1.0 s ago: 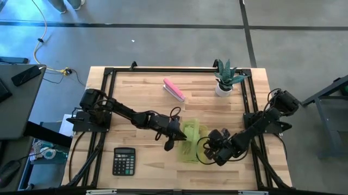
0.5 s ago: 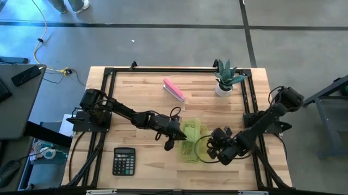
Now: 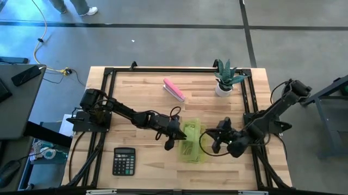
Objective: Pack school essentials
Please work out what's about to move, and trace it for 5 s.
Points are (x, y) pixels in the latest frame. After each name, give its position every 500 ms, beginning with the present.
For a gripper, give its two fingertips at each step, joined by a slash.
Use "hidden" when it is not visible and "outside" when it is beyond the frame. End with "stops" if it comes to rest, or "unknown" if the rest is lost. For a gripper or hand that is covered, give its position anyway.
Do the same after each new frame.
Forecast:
robot's left gripper: (187, 137)/(186, 139) (187, 137)/(186, 139) (186, 138)/(186, 139) (183, 135)/(182, 137) (174, 127)/(174, 129) (168, 124)/(167, 126) (164, 122)/(164, 124) (155, 121)/(154, 123) (146, 119)/(146, 121) (139, 118)/(138, 120) (139, 119)/(138, 121)
robot's right gripper: (206, 131)/(206, 130) (191, 135)/(191, 134) (197, 137)/(198, 136) (200, 139)/(200, 139) (200, 140)/(201, 139) (203, 137)/(203, 136) (202, 134)/(202, 134) (194, 136)/(195, 135) (194, 123)/(195, 121) (206, 118)/(206, 117) (215, 127)/(215, 126)

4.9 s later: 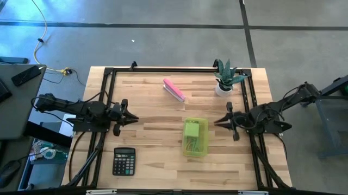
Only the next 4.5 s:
robot's left gripper: (139, 119)/(138, 121) (140, 115)/(140, 117) (140, 107)/(140, 108) (139, 104)/(140, 106) stops
robot's right gripper: (214, 123)/(214, 122) (218, 124)/(218, 123) (220, 124)/(220, 123) (218, 120)/(218, 119) (217, 114)/(217, 113) (216, 111)/(216, 110) (216, 107)/(216, 106) stops

